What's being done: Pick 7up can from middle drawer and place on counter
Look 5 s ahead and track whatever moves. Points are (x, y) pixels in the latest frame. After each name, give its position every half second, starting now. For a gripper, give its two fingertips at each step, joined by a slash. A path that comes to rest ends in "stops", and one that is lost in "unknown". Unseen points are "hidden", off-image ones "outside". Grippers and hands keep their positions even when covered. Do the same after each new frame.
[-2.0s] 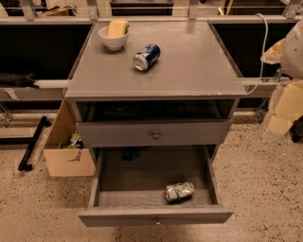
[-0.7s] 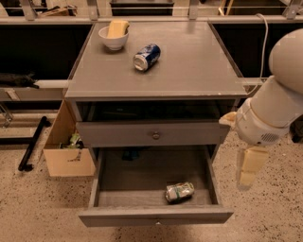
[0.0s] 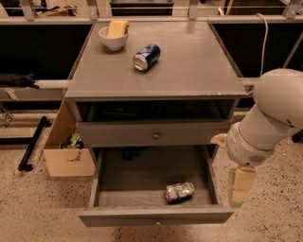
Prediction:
robot gripper: (211, 140)/(235, 206) (201, 147)/(223, 207) (189, 153)/(211, 206) (185, 156)/(206, 206) (184, 157)/(202, 205) (181, 158)/(198, 204) (178, 158)/(193, 202) (177, 162)/(189, 197) (177, 170)/(184, 192) (175, 168)/(186, 198) (173, 172)/(184, 201)

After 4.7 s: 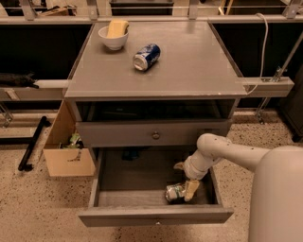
crushed 7up can: (180, 192) (180, 192) (177, 190) (180, 189) (183, 186) (186, 180) (188, 175) (188, 173) (188, 167) (190, 158) (194, 144)
robot gripper: (174, 167)/(187, 200) (172, 174)/(183, 201) (173, 181)/(179, 199) (176, 180)/(182, 199) (180, 176)/(185, 195) (183, 171)/(188, 191) (186, 165)/(191, 186) (185, 163)/(190, 184) (186, 156)/(190, 178) (187, 147)/(192, 170) (191, 132)/(195, 157)

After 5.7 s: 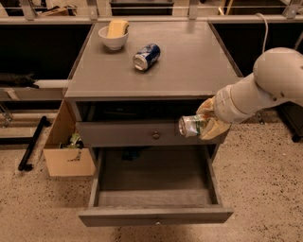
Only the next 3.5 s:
crushed 7up can: (199, 125) (202, 104) (205, 83) (206, 68) (202, 62) (198, 58) (195, 57) (194, 56)
robot gripper: (196, 113)/(200, 138) (201, 93)/(203, 118) (206, 72)/(206, 98) (208, 57)/(206, 83) (204, 54)/(200, 76) (200, 50)/(195, 70) (196, 49)/(191, 69) (200, 40)/(192, 69)

